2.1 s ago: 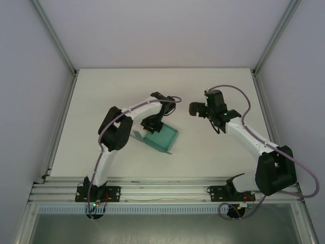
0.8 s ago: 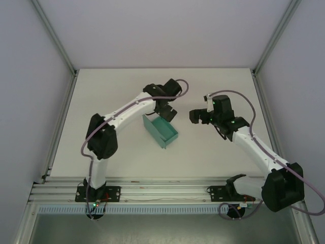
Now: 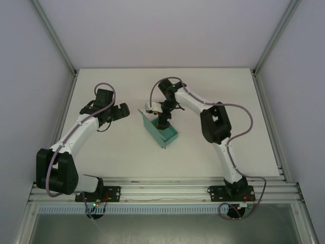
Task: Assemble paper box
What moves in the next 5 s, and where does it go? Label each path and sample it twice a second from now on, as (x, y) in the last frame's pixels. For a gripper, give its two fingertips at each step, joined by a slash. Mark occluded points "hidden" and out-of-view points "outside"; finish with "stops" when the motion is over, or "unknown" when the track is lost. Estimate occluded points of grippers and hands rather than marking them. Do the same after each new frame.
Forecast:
teal paper box: (160, 131) (161, 128) (164, 117) (168, 114) (170, 115) (170, 115) (170, 115) (171, 110) (172, 110) (170, 109) (169, 108)
left gripper: (129, 115)/(127, 109) (131, 114)/(129, 108) (129, 112)/(127, 106) (137, 110)/(136, 104) (150, 109)/(152, 103) (155, 112)/(158, 106) (152, 121)/(154, 115) (150, 119)/(151, 113) (153, 115)/(154, 109) (156, 109)/(158, 105) (155, 107)/(157, 103)
right gripper: (161, 128)/(159, 124) (159, 124)/(158, 119) (171, 124)/(174, 121) (178, 127)/(182, 125) (178, 117)/(178, 112) (181, 113)/(178, 107) (186, 120)/(185, 115) (184, 123)/(185, 119) (183, 124)/(185, 121) (182, 124)/(185, 121) (180, 123)/(182, 120)

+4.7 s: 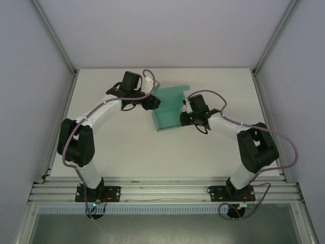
teal paper box: (169, 108) (169, 107) (169, 104) (172, 111) (173, 116) (172, 120) (171, 121) (170, 120) (170, 117) (169, 112) (169, 107)
left gripper: (156, 107)/(158, 103) (154, 107)/(157, 103) (155, 105)/(158, 101) (158, 109)/(160, 105) (160, 114)/(162, 110) (160, 119)/(163, 115) (156, 120)/(159, 116) (151, 117)/(154, 112) (153, 113)/(155, 109) (156, 108)/(158, 103) (160, 103)/(160, 98)
right gripper: (182, 123)/(184, 120) (178, 122)/(181, 119) (175, 119)/(179, 117) (178, 122)/(179, 117) (181, 122)/(180, 116) (185, 122)/(184, 116) (188, 117)/(185, 111) (189, 115)/(185, 110) (187, 114)/(184, 109) (182, 112)/(181, 106) (178, 109)/(178, 103)

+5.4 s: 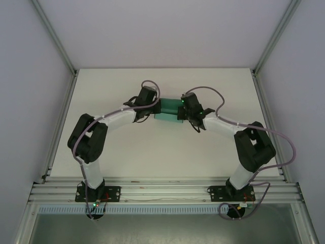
teal paper box: (169, 110) (167, 116) (167, 117) (167, 118) (167, 122) (169, 121) (170, 123) (168, 123) (168, 122) (171, 115) (178, 105)
left gripper: (159, 111)/(160, 106) (162, 118)/(163, 112) (157, 101)/(157, 94) (157, 106)/(157, 100) (154, 119)/(158, 112) (155, 120)/(159, 113) (157, 119)/(159, 114) (157, 118)/(159, 114) (156, 118)/(157, 113) (159, 113)/(160, 108) (168, 114)/(166, 100)
right gripper: (179, 117)/(180, 111) (177, 125)/(177, 119) (176, 126)/(177, 120) (176, 127)/(177, 121) (177, 132)/(177, 127) (177, 135)/(176, 129) (179, 117)/(180, 112) (178, 119)/(177, 113) (183, 125)/(173, 116) (186, 118)/(176, 108) (191, 109)/(184, 99)

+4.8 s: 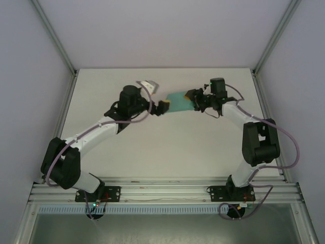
teal paper box: (179, 102) (176, 109) (175, 110) (176, 110) (174, 109) (172, 114) (170, 122) (169, 125) stops
left gripper: (167, 110)/(169, 102) (170, 121)/(160, 96) (171, 120)/(166, 99) (171, 116)/(169, 104) (169, 115)/(167, 104) (165, 121)/(164, 110) (162, 128)/(161, 117) (160, 131)/(159, 119) stops
right gripper: (193, 106)/(185, 97) (186, 114)/(182, 102) (184, 115)/(181, 103) (184, 116)/(182, 104) (187, 116)/(184, 97) (192, 114)/(190, 98) (198, 111)/(196, 102) (190, 115)/(188, 109) (185, 118)/(182, 112) (186, 120)/(184, 114) (186, 124)/(184, 116)

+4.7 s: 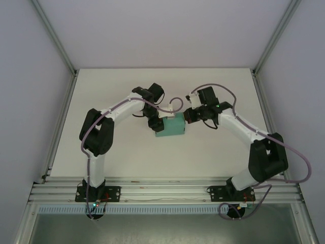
left gripper: (161, 131)/(160, 119) (161, 131)/(161, 120) (162, 131)/(161, 121) (162, 132)/(162, 123) (160, 134)/(163, 127) (153, 128)/(156, 123) (152, 124)/(155, 119) (153, 123)/(156, 116) (153, 119)/(154, 113) (153, 124)/(154, 118) (153, 124)/(154, 120)
right gripper: (187, 122)/(184, 115) (186, 126)/(184, 117) (185, 130)/(184, 119) (185, 132)/(185, 120) (186, 132)/(185, 120) (184, 131)/(184, 120) (183, 131)/(183, 120) (181, 131)/(181, 121) (179, 132)/(179, 121) stops

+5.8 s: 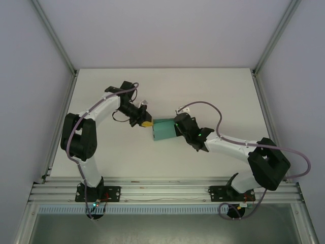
left gripper: (153, 125)/(153, 123) (154, 121)/(154, 119) (151, 124)/(151, 121) (148, 127)/(149, 123) (151, 120)/(152, 115) (154, 114)/(154, 108) (155, 116)/(155, 110) (155, 120)/(155, 115) (155, 123)/(155, 118) (154, 126)/(155, 121) (153, 128)/(155, 123)
right gripper: (177, 133)/(176, 123) (177, 133)/(176, 122) (175, 134)/(174, 123) (175, 134)/(174, 123) (176, 134)/(175, 124) (176, 133)/(175, 124) (175, 126)/(173, 119) (175, 124)/(175, 117) (177, 128)/(177, 121) stops

